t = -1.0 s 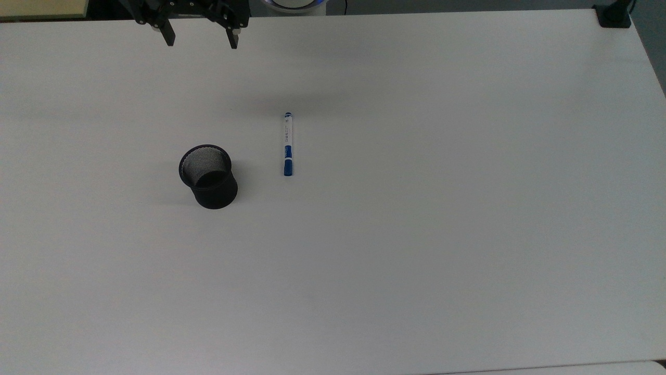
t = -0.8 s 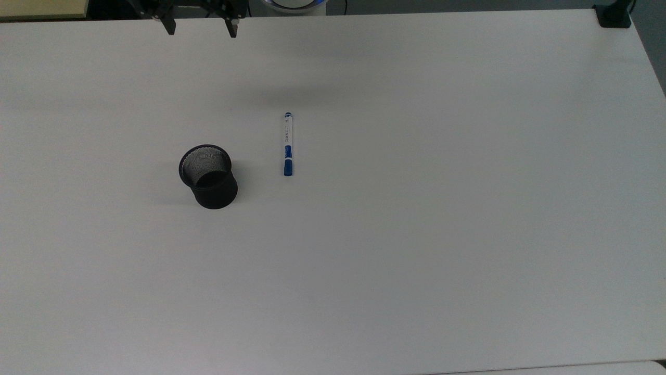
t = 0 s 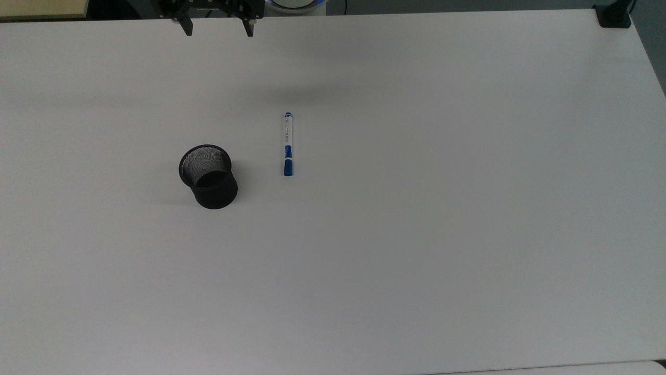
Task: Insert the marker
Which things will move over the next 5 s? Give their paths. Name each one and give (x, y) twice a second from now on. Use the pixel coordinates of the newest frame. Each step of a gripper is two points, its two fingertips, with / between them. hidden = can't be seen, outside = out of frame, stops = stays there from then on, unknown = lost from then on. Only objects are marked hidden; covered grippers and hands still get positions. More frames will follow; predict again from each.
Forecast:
blue and white marker: (288, 144) (288, 144) (288, 144) (288, 144) (288, 144) (287, 144) (284, 138) (259, 114) (211, 123) (159, 143) (163, 167)
gripper: (193, 31)/(248, 32) (217, 61)/(269, 60) (251, 119)/(298, 118) (256, 141)/(295, 141) (266, 150)/(300, 149) (282, 151)/(296, 151) (284, 150)/(292, 149) (256, 119)/(265, 120) (191, 118)/(200, 119) (153, 152)/(162, 155) (157, 171)/(165, 174)

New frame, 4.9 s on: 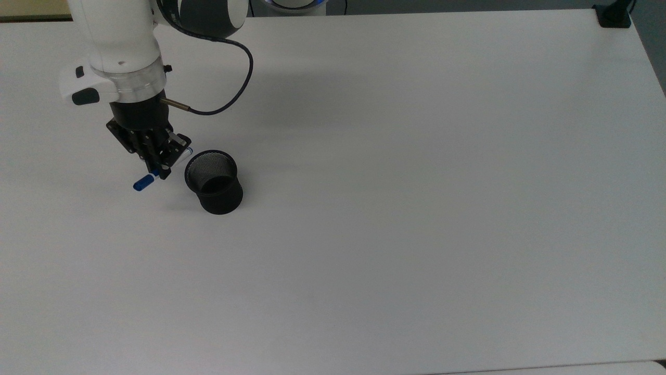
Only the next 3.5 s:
blue and white marker: (163, 169) (161, 163) (169, 154) (184, 176) (205, 190) (208, 184) stops
gripper: (157, 171)/(165, 174) (154, 167)/(163, 170) (163, 155)/(171, 158) (178, 177)/(186, 180) (192, 189)/(203, 193) (185, 175)/(213, 186) (158, 80)/(206, 94) (179, 56)/(232, 67)

